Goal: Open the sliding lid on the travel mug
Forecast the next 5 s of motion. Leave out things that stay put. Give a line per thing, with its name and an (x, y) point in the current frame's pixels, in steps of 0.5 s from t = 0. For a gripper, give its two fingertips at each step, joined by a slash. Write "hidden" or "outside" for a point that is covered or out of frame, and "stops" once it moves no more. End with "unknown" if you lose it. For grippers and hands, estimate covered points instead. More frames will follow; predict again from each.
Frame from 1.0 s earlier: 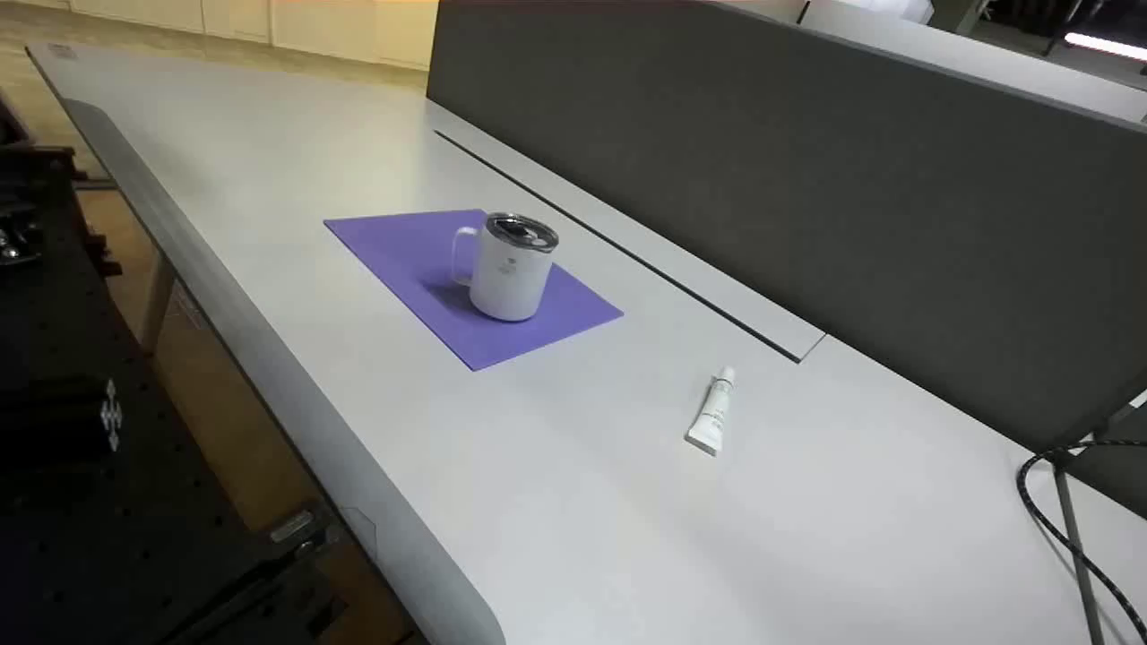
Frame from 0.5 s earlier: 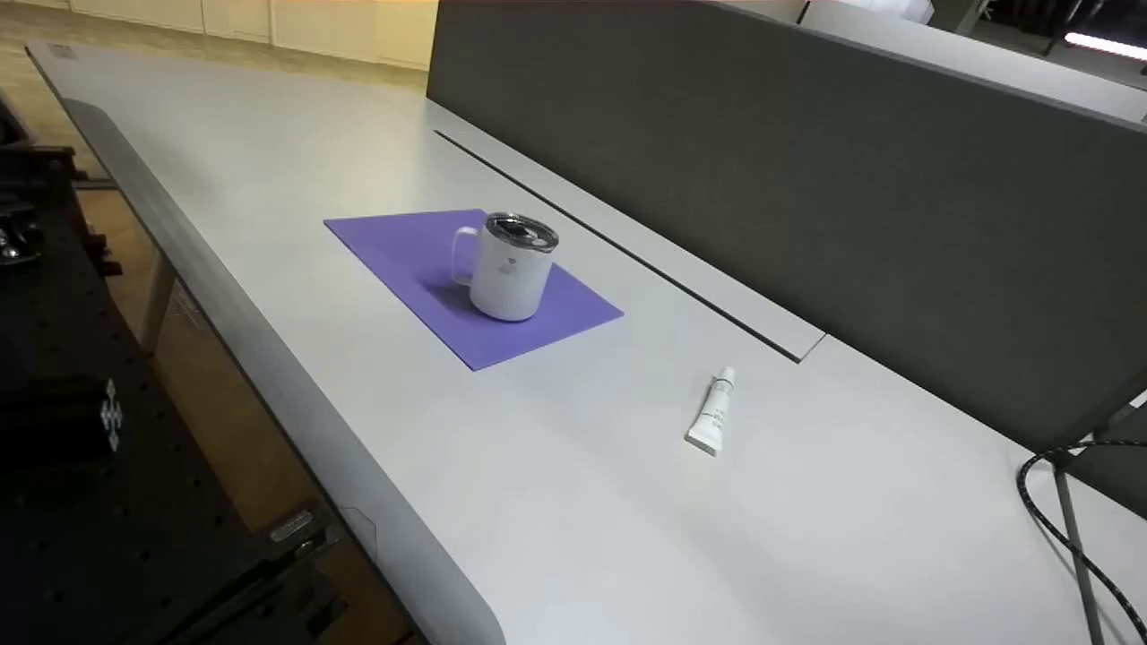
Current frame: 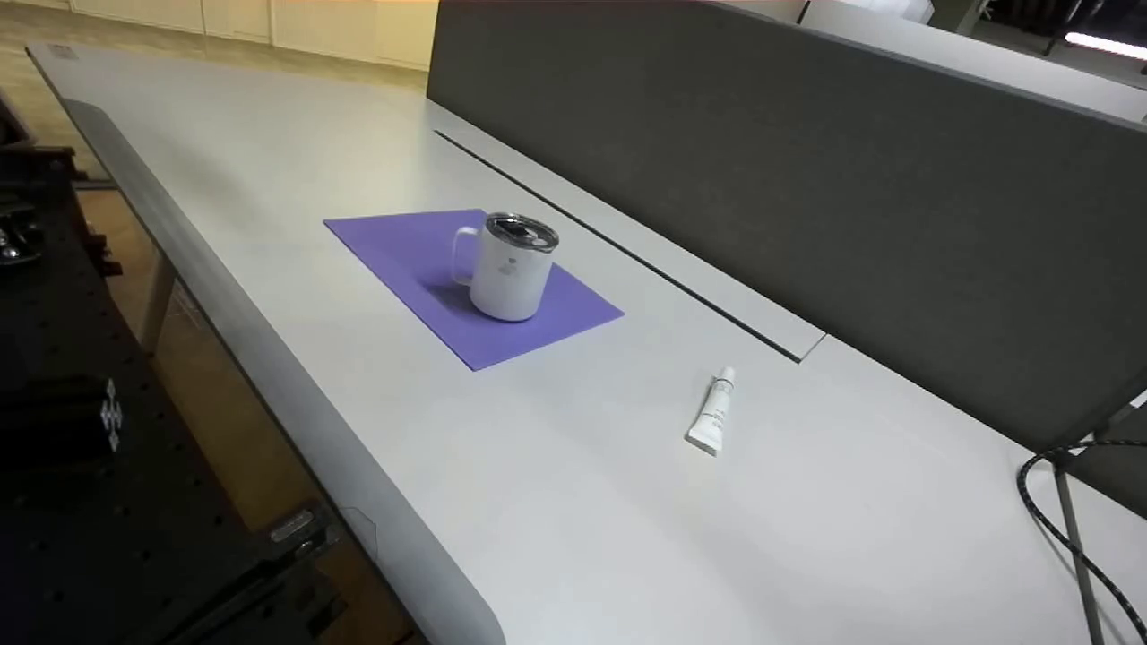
black robot gripper: outside (541, 52)/(565, 52) (534, 121)/(545, 123) (529, 138)/(538, 140) (522, 172)/(530, 174) (516, 213)/(525, 214) (511, 231)/(518, 233) (513, 233)/(522, 235) (519, 231)/(527, 233) (539, 195)/(549, 200) (550, 136)/(578, 151)

